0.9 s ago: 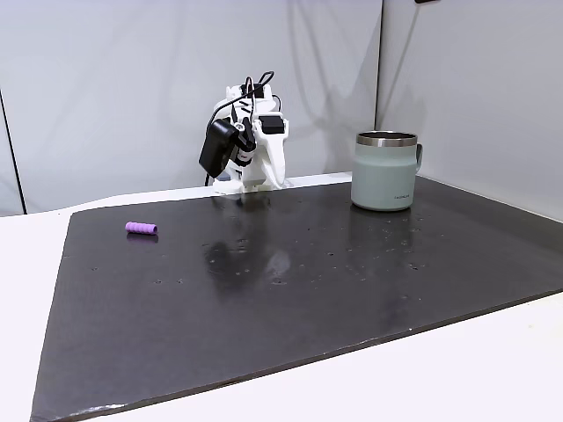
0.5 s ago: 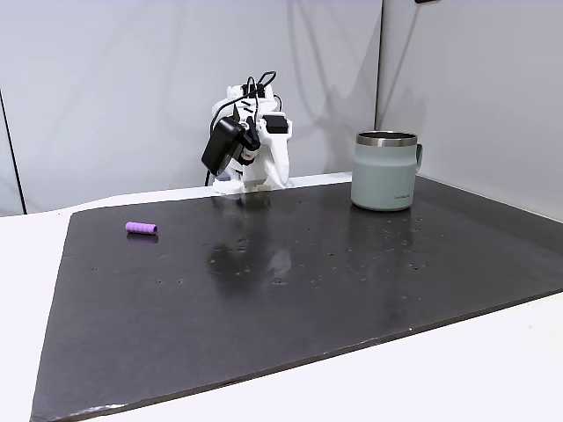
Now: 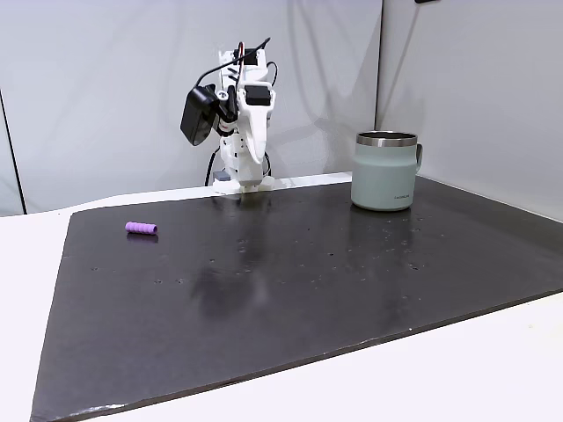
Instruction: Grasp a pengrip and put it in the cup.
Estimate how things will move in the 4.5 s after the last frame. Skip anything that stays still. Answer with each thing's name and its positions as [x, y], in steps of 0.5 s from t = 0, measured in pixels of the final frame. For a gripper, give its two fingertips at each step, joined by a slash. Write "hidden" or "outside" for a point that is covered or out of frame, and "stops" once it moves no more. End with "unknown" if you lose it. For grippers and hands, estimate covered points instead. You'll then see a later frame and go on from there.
purple pen grip: [142, 229] [142, 229] [142, 229] [142, 228] [145, 226] [146, 218] [184, 179] [273, 134] [339, 115] [380, 108]
white robot gripper: [259, 164]/[259, 161] [186, 143]/[187, 141] [156, 184]/[163, 180] [134, 219]/[144, 212] [141, 225]/[146, 220] [145, 223]/[147, 218] [184, 183]/[185, 178] [275, 137]/[272, 133] [343, 117]/[336, 114] [384, 109]/[376, 107]

